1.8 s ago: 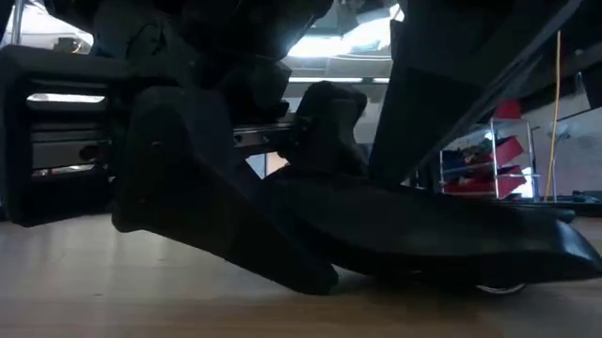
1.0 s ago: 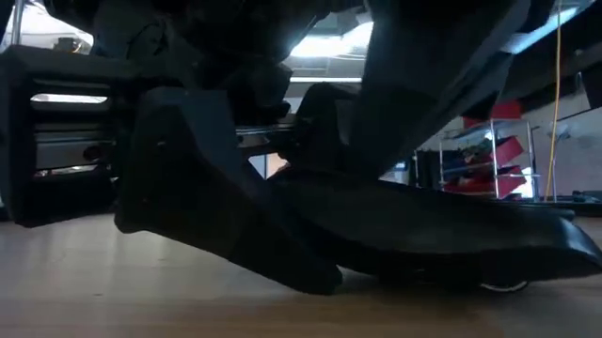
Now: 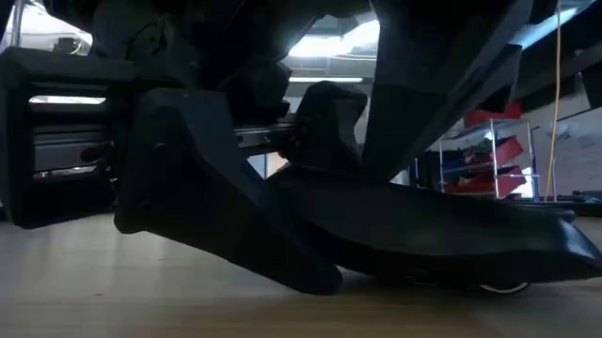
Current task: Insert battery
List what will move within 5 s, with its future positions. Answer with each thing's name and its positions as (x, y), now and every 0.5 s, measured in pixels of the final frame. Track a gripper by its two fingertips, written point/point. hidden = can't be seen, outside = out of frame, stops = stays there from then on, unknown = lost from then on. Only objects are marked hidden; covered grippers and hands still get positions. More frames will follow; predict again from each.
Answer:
black computer mouse: (430, 231) (430, 231) (429, 232) (425, 231) (424, 231) (415, 232) (425, 235) (437, 253) (376, 247) (380, 242) (379, 242)
left gripper: (333, 284)/(416, 252) (332, 284)/(416, 252) (330, 284)/(415, 252) (328, 283)/(414, 250) (327, 283)/(414, 250) (316, 286)/(410, 251) (309, 279)/(377, 242) (260, 255)/(296, 216) (173, 237)/(203, 214) (163, 230)/(181, 218) (174, 228)/(188, 214)
right gripper: (367, 190)/(381, 187) (354, 190)/(369, 188) (347, 188)/(362, 186) (436, 203)/(451, 202) (395, 175)/(410, 175) (367, 192)/(384, 192) (394, 159)/(408, 160) (378, 136)/(388, 138) (367, 66)/(373, 66) (340, 153)/(343, 153) (347, 183)/(354, 183)

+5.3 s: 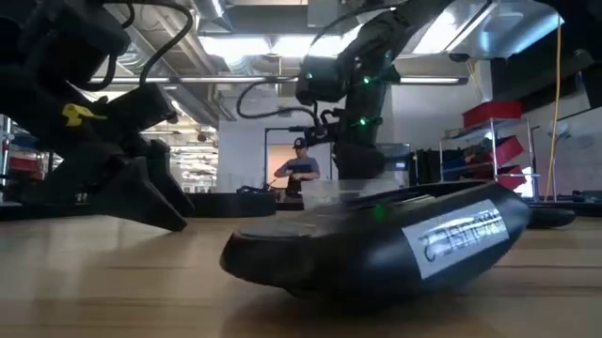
right gripper: (352, 201)/(361, 201) (352, 203)/(361, 203) (352, 205)/(361, 205) (356, 195)/(365, 195) (357, 204)/(367, 204) (360, 208)/(370, 206) (362, 210)/(372, 207) (359, 210)/(349, 205) (350, 207)/(336, 203) (354, 206)/(355, 204) (358, 208)/(362, 206)

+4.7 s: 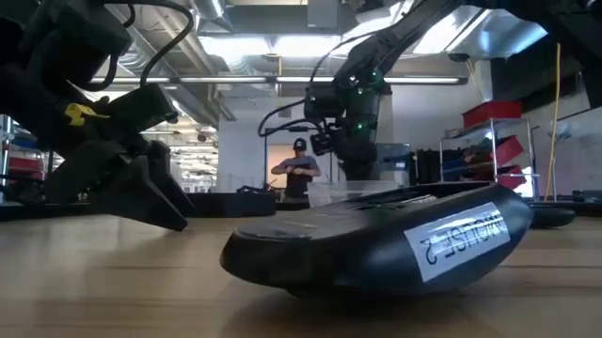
left gripper: (182, 226)/(193, 211) (182, 226)/(193, 211) (182, 226)/(193, 211) (182, 226)/(193, 211) (182, 226)/(193, 211) (182, 226)/(193, 211) (182, 226)/(193, 211) (182, 226)/(193, 211) (182, 226)/(193, 211) (181, 179)/(190, 170) (179, 101)/(185, 102)
right gripper: (359, 207)/(367, 206) (358, 208)/(359, 206) (356, 209)/(351, 206) (355, 209)/(346, 207) (352, 209)/(345, 207) (350, 209)/(348, 207) (350, 210)/(357, 207) (355, 210)/(361, 208) (353, 197)/(359, 197) (369, 155)/(375, 154) (399, 99)/(405, 96)

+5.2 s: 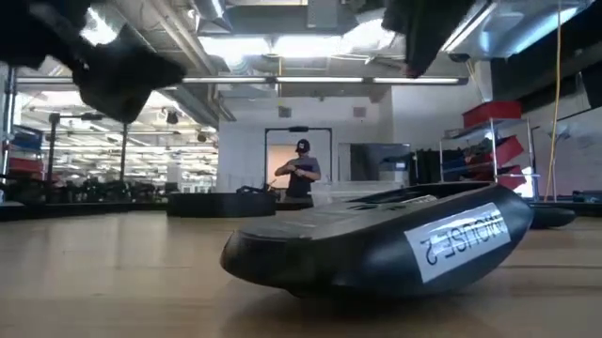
black computer mouse: (380, 242) (380, 242) (363, 219) (339, 217) (320, 216) stops
small cylindrical battery: (408, 70) hidden hidden hidden (217, 218) (184, 216) (161, 215) (144, 215) (138, 215) (151, 215) (161, 214)
left gripper: (179, 69)/(183, 75) (348, 119)/(339, 116) (389, 235)/(386, 212) (240, 191)/(246, 170) (123, 179)/(135, 160) (149, 223)/(153, 207) (138, 206)/(153, 186) (121, 204)/(143, 185) (125, 216)/(141, 201) (138, 213)/(153, 198) (146, 208)/(164, 194)
right gripper: (411, 76)/(417, 72) outside outside outside (273, 149)/(280, 151) (238, 126)/(251, 135) (221, 117)/(237, 128) (214, 115)/(231, 128) (211, 112)/(229, 125) (203, 134)/(222, 145) (192, 161)/(213, 171)

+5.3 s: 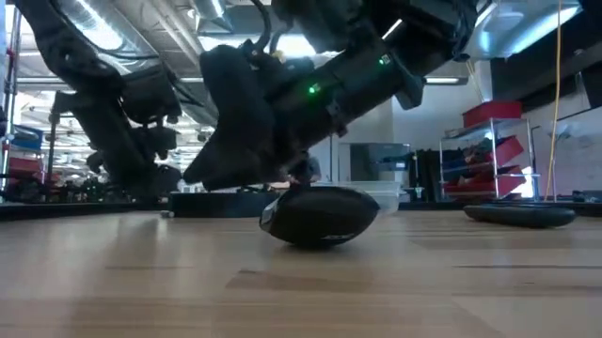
small cylindrical battery: (167, 214) (175, 215) (188, 217) (192, 217) (192, 217) (192, 217) (188, 217) (188, 217) (192, 219) (209, 220) (224, 220)
left gripper: (150, 205)/(171, 192) (167, 211)/(178, 206) (179, 216)/(186, 210) (177, 218)/(185, 210) (176, 218)/(183, 210) (176, 218)/(183, 210) (175, 218)/(183, 210) (174, 217)/(182, 210) (176, 219)/(184, 211) (191, 221)/(197, 213) (206, 222)/(211, 215)
right gripper: (186, 177)/(208, 186) (179, 174)/(199, 186) (199, 183)/(217, 187) (205, 201)/(219, 203) (202, 214)/(213, 213) (196, 220)/(205, 215) (191, 220)/(200, 215) (192, 220)/(201, 216) (200, 221)/(207, 217) (218, 222)/(225, 217) (236, 218)/(246, 215)

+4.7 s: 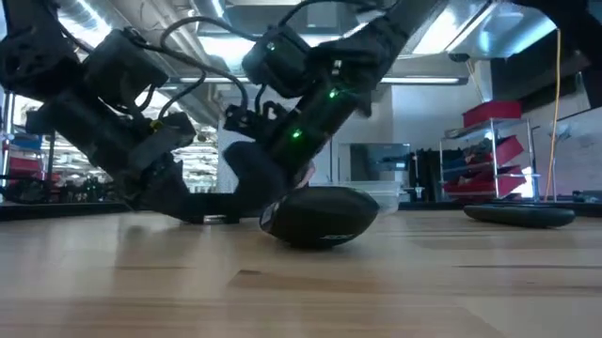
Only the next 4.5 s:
black computer mouse: (319, 217) (319, 217) (319, 217) (324, 217) (327, 217) (327, 217) (327, 217) (326, 217) (325, 217) (338, 221)
small cylindrical battery: (218, 220) (229, 220) (247, 221) (249, 220) (252, 220) (258, 222) (258, 222) (261, 223) (261, 223) hidden
left gripper: (198, 222)/(204, 214) (211, 223)/(215, 215) (243, 223)/(246, 217) (222, 222)/(226, 216) (205, 222)/(210, 215) stops
right gripper: (229, 222)/(235, 217) (241, 216)/(253, 214) (250, 222)/(265, 218) (247, 222)/(262, 218) (243, 223)/(260, 219) (240, 223)/(263, 219) (239, 223)/(263, 219) (238, 223)/(263, 220) (237, 223)/(262, 220) (291, 132)/(300, 132)

